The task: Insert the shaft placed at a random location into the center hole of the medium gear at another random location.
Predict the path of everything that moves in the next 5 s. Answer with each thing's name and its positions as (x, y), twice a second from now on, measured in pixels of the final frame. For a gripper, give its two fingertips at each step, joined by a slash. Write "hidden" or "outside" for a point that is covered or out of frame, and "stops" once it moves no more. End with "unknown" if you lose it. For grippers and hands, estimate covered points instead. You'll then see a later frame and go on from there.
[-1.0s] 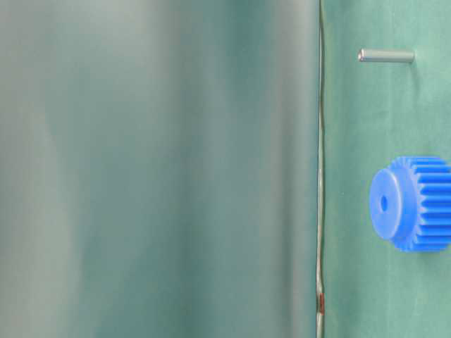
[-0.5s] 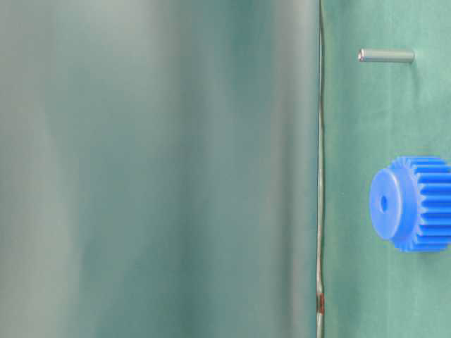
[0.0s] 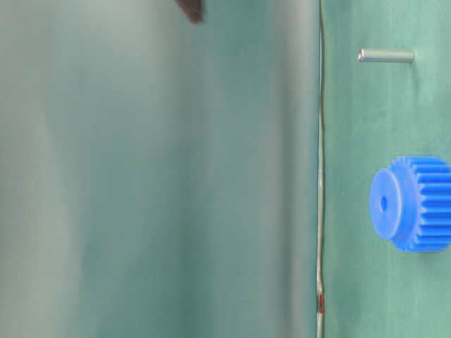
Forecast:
silver metal shaft: (386, 56) (386, 56) (386, 56) (381, 56) (354, 59) (328, 62) (316, 107) (315, 180) (337, 199) (356, 203) (356, 205)
black robot gripper: (199, 20)/(195, 19) (316, 53)/(301, 50) (365, 62)/(350, 57) (362, 64)/(355, 61) (333, 67)/(326, 64) (305, 70)/(299, 67) (292, 114)/(287, 111) (290, 187)/(285, 183) (312, 208)/(307, 203) (331, 213)/(325, 208) (331, 215)/(325, 210)

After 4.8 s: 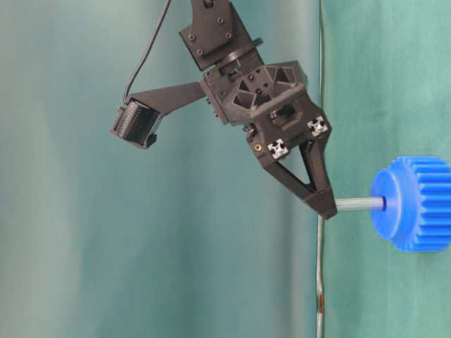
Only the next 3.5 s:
silver metal shaft: (357, 204) (356, 205) (367, 204) (391, 204) (402, 204) stops
black robot gripper: (331, 215)/(326, 210) (330, 215)/(325, 210) (341, 214)/(335, 209) (365, 213)/(360, 208) (377, 213)/(371, 208) (380, 215)/(368, 206) (348, 215)/(331, 203) (291, 214)/(273, 201)

